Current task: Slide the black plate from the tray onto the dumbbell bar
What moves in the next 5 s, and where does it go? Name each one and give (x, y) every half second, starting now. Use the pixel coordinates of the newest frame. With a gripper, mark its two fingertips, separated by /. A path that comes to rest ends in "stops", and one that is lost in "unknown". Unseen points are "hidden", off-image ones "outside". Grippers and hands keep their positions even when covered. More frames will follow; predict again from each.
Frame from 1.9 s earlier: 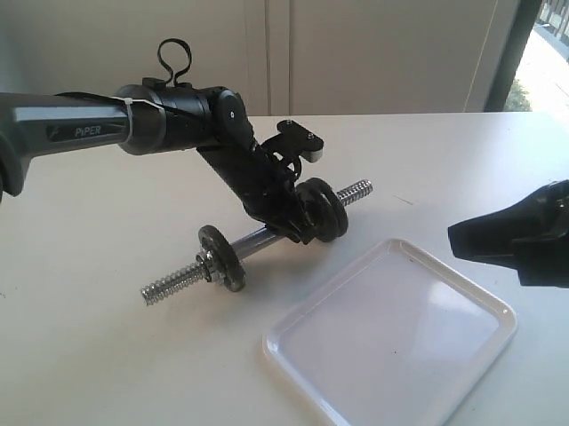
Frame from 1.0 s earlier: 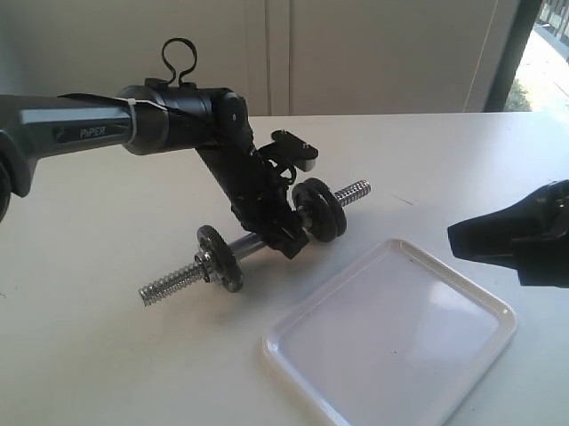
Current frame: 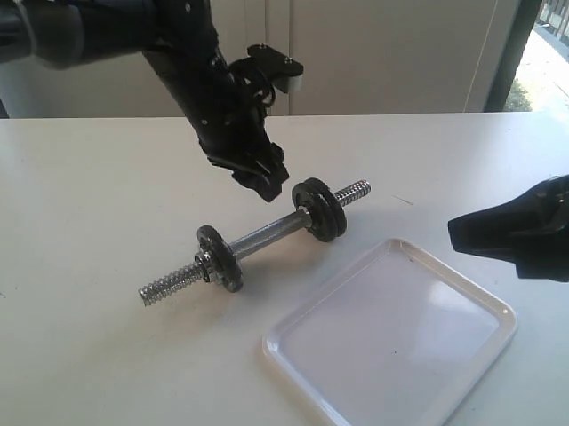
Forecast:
robot's left gripper: (245, 174)/(278, 197) (146, 113)/(150, 115) outside outside outside outside outside outside outside outside outside
robot's right gripper: (449, 236)/(449, 236) (455, 213)/(455, 213) (461, 205)/(461, 205) stops

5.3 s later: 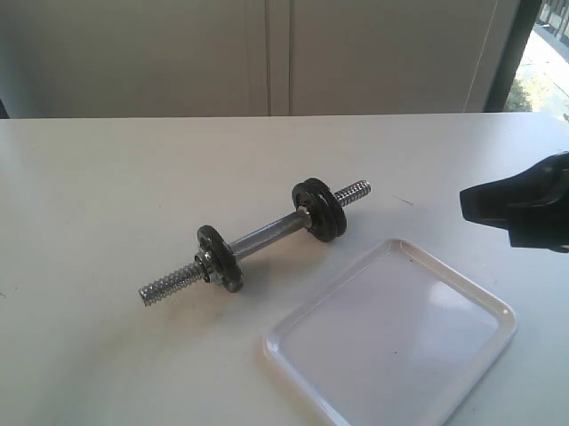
robot's right gripper: (461, 205)/(461, 205) (461, 205)/(461, 205) (461, 205)/(461, 205) (461, 205)/(461, 205) (461, 205)/(461, 205) (461, 205)/(461, 205) (461, 205)/(461, 205) (464, 203)/(464, 203) (542, 164)/(542, 164) outside outside

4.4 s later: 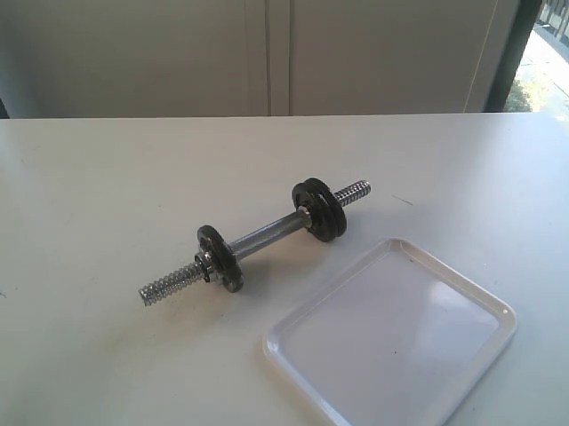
robot's right gripper: (567, 160)/(567, 160) outside outside outside outside outside outside outside outside outside outside

